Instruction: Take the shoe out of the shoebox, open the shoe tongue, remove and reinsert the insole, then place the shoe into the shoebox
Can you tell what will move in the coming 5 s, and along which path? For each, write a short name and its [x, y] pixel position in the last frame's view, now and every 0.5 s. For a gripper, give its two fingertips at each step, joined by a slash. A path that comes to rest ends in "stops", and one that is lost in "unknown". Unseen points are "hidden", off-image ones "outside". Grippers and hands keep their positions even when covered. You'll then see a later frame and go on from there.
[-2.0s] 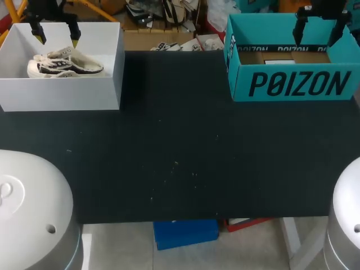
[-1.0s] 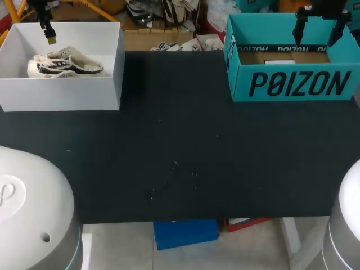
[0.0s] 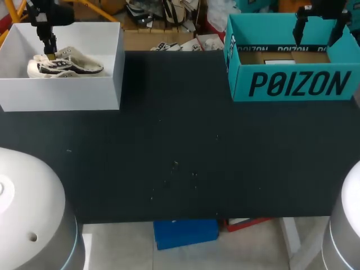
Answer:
black and white canvas shoe: [64, 84] [64, 84] [64, 84] [64, 84] [64, 84] [64, 74] [73, 64] [93, 57] [114, 49] [130, 65] [142, 96]
robot's left gripper: [54, 53]/[53, 60] [62, 66]/[60, 73] [66, 72]/[64, 78] [70, 80]/[69, 86] [70, 85]/[70, 86] [68, 76]/[68, 76] [68, 52]/[68, 53] [75, 25]/[74, 26] [105, 21]/[105, 21] [140, 68]/[140, 68] [153, 108]/[153, 108]

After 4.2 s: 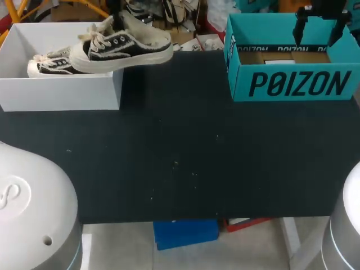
black and white canvas shoe: [122, 47] [135, 78] [148, 109] [160, 140] stops
robot's left gripper: [122, 38]/[122, 38] [147, 86]/[147, 86] [155, 119]/[155, 120] [162, 131]/[162, 132] [169, 122]/[168, 130] [158, 91]/[155, 106] [141, 87]/[136, 103] [118, 91]/[106, 109] [99, 100]/[88, 120] stops
robot's right gripper: [298, 46]/[327, 46] [298, 46]/[327, 46] [298, 46]/[327, 46] [298, 46]/[327, 46] [298, 46]/[327, 46] [298, 46]/[327, 46] [298, 46]/[327, 46] [298, 46]/[327, 46] [298, 46]/[327, 46] [298, 47]/[327, 46] [284, 66]/[308, 54]

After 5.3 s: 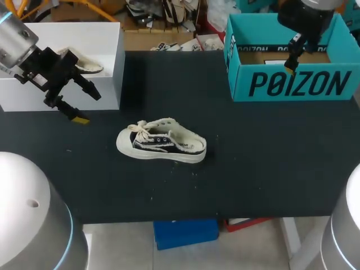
robot's right gripper: [289, 72]/[307, 54] [292, 74]/[308, 55] [276, 90]/[285, 68] [263, 110]/[266, 85] [260, 110]/[262, 85] [239, 125]/[242, 99] [223, 136]/[225, 110] [211, 144]/[212, 118] [207, 144]/[209, 119] [194, 151]/[197, 126] [190, 155]/[194, 131]

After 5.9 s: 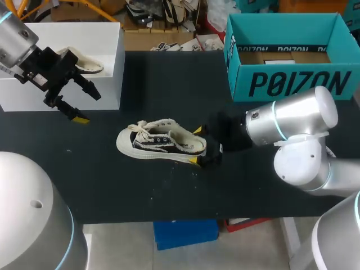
robot's left gripper: [99, 101]/[88, 121] [99, 101]/[88, 121] [99, 101]/[88, 121] [99, 101]/[88, 121] [99, 101]/[88, 121] [99, 101]/[88, 121] [99, 101]/[88, 121] [99, 101]/[88, 121] [103, 105]/[99, 122] [108, 104]/[106, 121] [124, 106]/[136, 116]
robot's right gripper: [189, 161]/[193, 138] [192, 160]/[196, 137] [190, 161]/[196, 139] [190, 162]/[196, 140] [190, 159]/[195, 141] [194, 155]/[197, 137] [194, 151]/[196, 134] stops

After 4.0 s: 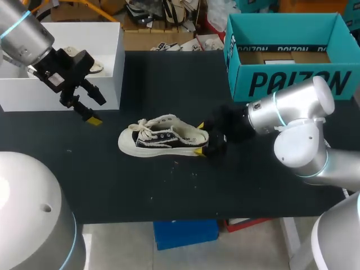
robot's left gripper: [103, 105]/[99, 122] [108, 104]/[106, 121] [124, 106]/[136, 116] [121, 115]/[140, 120] [123, 116]/[148, 116] [137, 110]/[165, 112] [146, 119]/[174, 125] [149, 123]/[176, 132] [150, 125]/[176, 135] [157, 131]/[169, 136] [166, 127]/[166, 128]

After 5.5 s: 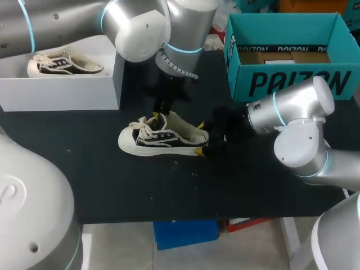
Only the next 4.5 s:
robot's left gripper: [160, 118]/[160, 118] [148, 115]/[149, 115] [141, 116]/[141, 116] [134, 119]/[135, 119] [131, 121]/[134, 120] [129, 111]/[150, 108] [159, 99]/[172, 102] [171, 102]/[171, 102] [168, 111]/[168, 111] [165, 114]/[165, 114]

